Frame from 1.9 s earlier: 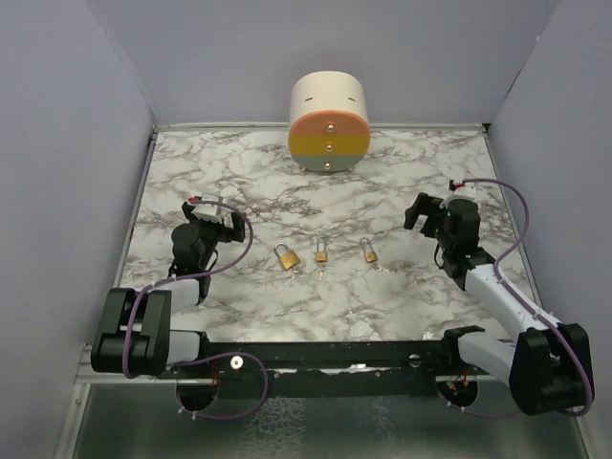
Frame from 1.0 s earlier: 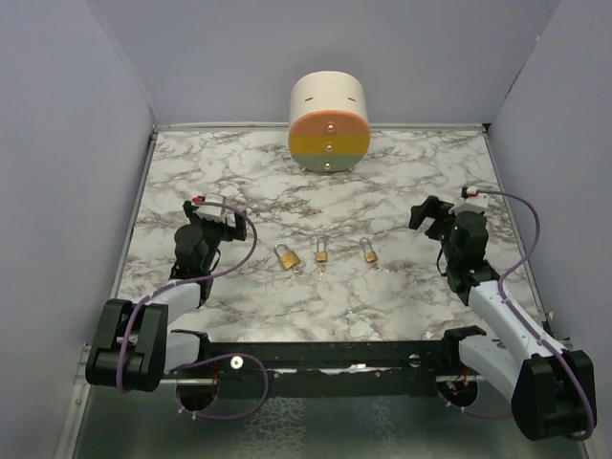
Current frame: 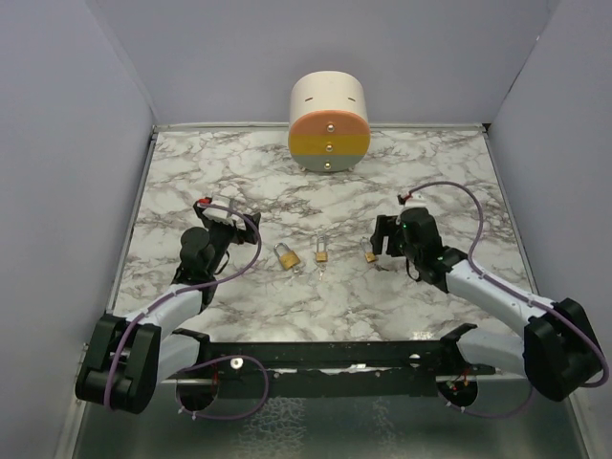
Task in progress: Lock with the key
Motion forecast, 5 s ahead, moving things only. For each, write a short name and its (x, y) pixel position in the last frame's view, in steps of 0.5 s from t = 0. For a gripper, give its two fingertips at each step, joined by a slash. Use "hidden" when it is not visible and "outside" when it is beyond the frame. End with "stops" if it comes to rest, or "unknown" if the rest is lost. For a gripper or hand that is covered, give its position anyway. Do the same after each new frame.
small brass padlock: (369, 251) (369, 251) (369, 251) hidden hidden hidden (359, 210) (366, 213) (363, 220) (361, 227) (354, 235)
robot's left gripper: (229, 204)/(260, 213) (229, 204)/(260, 213) (229, 204)/(260, 213) (229, 205)/(260, 213) (226, 205)/(258, 212) (222, 204)/(254, 210) (227, 198)/(259, 206) (264, 182)/(289, 199) (303, 184)/(321, 210) (322, 198)/(325, 207) (337, 212)/(337, 227)
robot's right gripper: (373, 238)/(398, 237) (362, 254)/(386, 253) (365, 256)/(389, 255) (363, 254)/(382, 253) (364, 255)/(375, 255) (362, 251)/(372, 250) (354, 220)/(364, 217) (363, 226)/(372, 220) (362, 235)/(370, 227) (359, 239)/(367, 231) (355, 245)/(361, 237)

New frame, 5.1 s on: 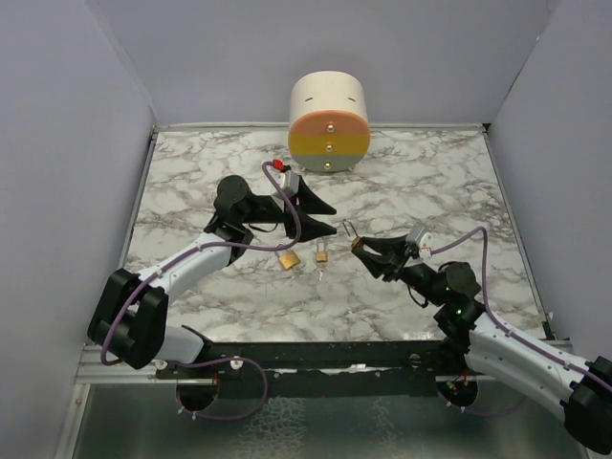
small brass padlock: (353, 236) (353, 238) (352, 239) (352, 239) (352, 239) (353, 238) (355, 230) (360, 221) (363, 218) (365, 218) (367, 220)
robot's left gripper: (337, 212)/(337, 229) (338, 215)/(338, 232) (341, 217)/(341, 232) (343, 220)/(343, 228) (345, 222)/(345, 229) (345, 218)/(345, 229) (347, 221)/(347, 222) (353, 210)/(353, 211) (359, 211)/(359, 212) stops
robot's right gripper: (354, 247)/(360, 238) (354, 249)/(360, 240) (352, 249)/(358, 240) (352, 249)/(358, 240) (352, 249)/(358, 240) (353, 246)/(359, 237) (354, 241)/(361, 232) (359, 225)/(367, 216) (361, 222)/(370, 214) (363, 222)/(372, 214) (366, 225)/(375, 217)

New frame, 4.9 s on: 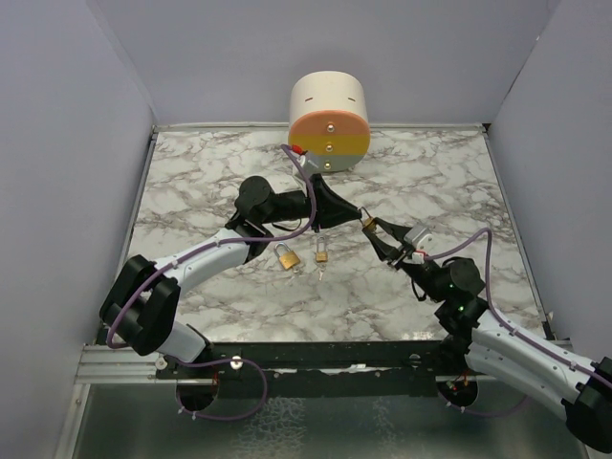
small silver key: hidden hidden hidden hidden hidden hidden (378, 243) (371, 236) (365, 235) (365, 237) (370, 235)
robot's left gripper: (362, 214)/(362, 214) (362, 215)/(362, 215) (364, 213)/(364, 214) (367, 212)/(367, 213) (368, 210)/(368, 210) (369, 212)/(369, 212) (375, 220)/(375, 220) (368, 208)/(368, 209) (360, 207)/(360, 208) (360, 211)/(360, 211) (365, 207)/(365, 207)
robot's right gripper: (366, 225)/(375, 217) (365, 225)/(374, 217) (366, 222)/(374, 214) (368, 221)/(377, 212) (366, 217)/(375, 208) (366, 220)/(375, 212) (372, 218)/(388, 205) (390, 223)/(418, 214) (413, 212)/(442, 214) (437, 195)/(456, 201) (403, 219)/(414, 213)

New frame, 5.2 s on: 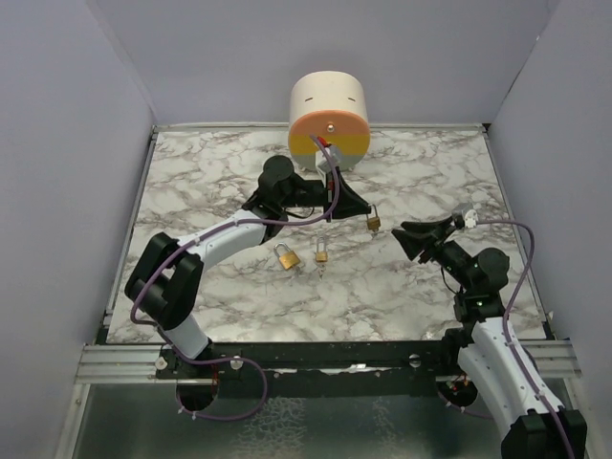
small brass padlock: (373, 219) (382, 220) (386, 223) (389, 221) (386, 206) (376, 178) (369, 196) (362, 226) (359, 243) stops
small silver key: (374, 234) (383, 235) (387, 237) (389, 235) (390, 231) (388, 231) (393, 231) (400, 231) (403, 232) (390, 238) (378, 241)
robot's left gripper: (371, 208)/(371, 208) (379, 207)/(379, 207) (383, 211)/(383, 212) (385, 209)/(385, 210) (388, 200)/(388, 200) (367, 158)/(367, 159) (365, 221)/(365, 221) (365, 225)/(365, 225) (362, 230)/(362, 230) (359, 229)/(360, 229) (353, 234)/(354, 234)
robot's right gripper: (395, 228)/(403, 222) (385, 239)/(394, 228) (387, 237)/(392, 229) (389, 233)/(390, 232) (391, 229)/(392, 228) (389, 233)/(390, 232) (406, 218)/(408, 217) (408, 229)/(409, 229) (404, 235)/(406, 235) (393, 242)/(395, 242) (380, 242)/(382, 242)

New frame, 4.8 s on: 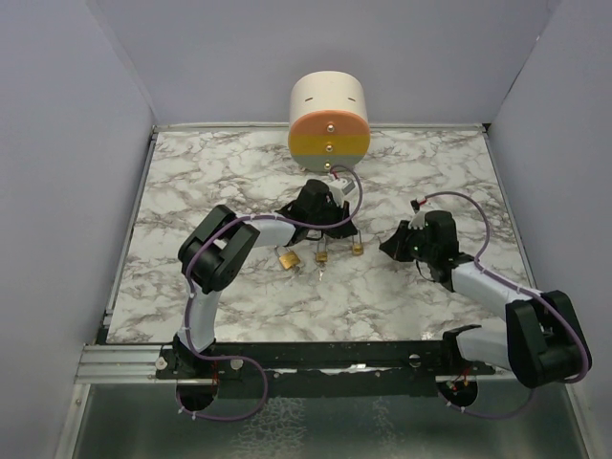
long-shackle brass padlock: (321, 252) (321, 252) (321, 252) (321, 252) (321, 252) hidden (321, 252) hidden hidden hidden (327, 218)
small silver key: (380, 242) (375, 240) (372, 242) (371, 250) (371, 253) hidden hidden hidden hidden hidden hidden
robot's left gripper: (355, 232)/(356, 232) (352, 235)/(354, 236) (351, 233)/(357, 235) (349, 218)/(357, 222) (327, 203)/(338, 208) (278, 206)/(295, 210) (267, 209)/(294, 215) (262, 205)/(289, 210) (261, 205)/(287, 208) (262, 204)/(288, 208) (267, 201)/(286, 204)
robot's right gripper: (382, 246)/(384, 246) (377, 243)/(378, 243) (373, 246)/(375, 246) (373, 250)/(378, 250) (366, 220)/(371, 219) (325, 251)/(336, 247) (308, 254)/(334, 245) (312, 258)/(331, 251) (317, 257)/(329, 253) (320, 254)/(325, 252) (323, 232)/(329, 230)

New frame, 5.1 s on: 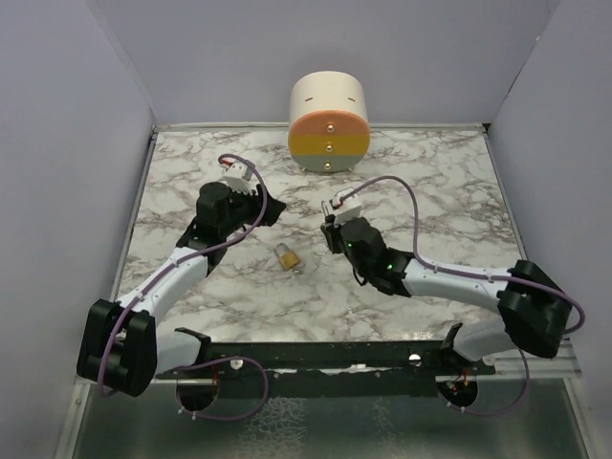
long-shackle brass padlock: (327, 218) (348, 219) (361, 229) (355, 238) (351, 241) (349, 243) (350, 240) (351, 237) (351, 234) (353, 224) (356, 221)
robot's left gripper: (270, 200)/(284, 203) (282, 189)/(292, 195) (309, 194)/(312, 204) (336, 224)/(333, 237) (338, 214)/(337, 228) (341, 214)/(340, 226) (342, 218)/(341, 228) (345, 223)/(344, 229) (346, 222)/(346, 223) (348, 214)/(349, 215) (352, 213)/(352, 214)
robot's right gripper: (326, 225)/(332, 222) (350, 223)/(357, 219) (359, 239)/(365, 233) (355, 248)/(360, 240) (351, 251)/(356, 244) (349, 252)/(354, 244) (351, 249)/(356, 241) (349, 249)/(355, 241) (349, 241)/(355, 234) (350, 229)/(357, 223) (354, 226)/(361, 220)

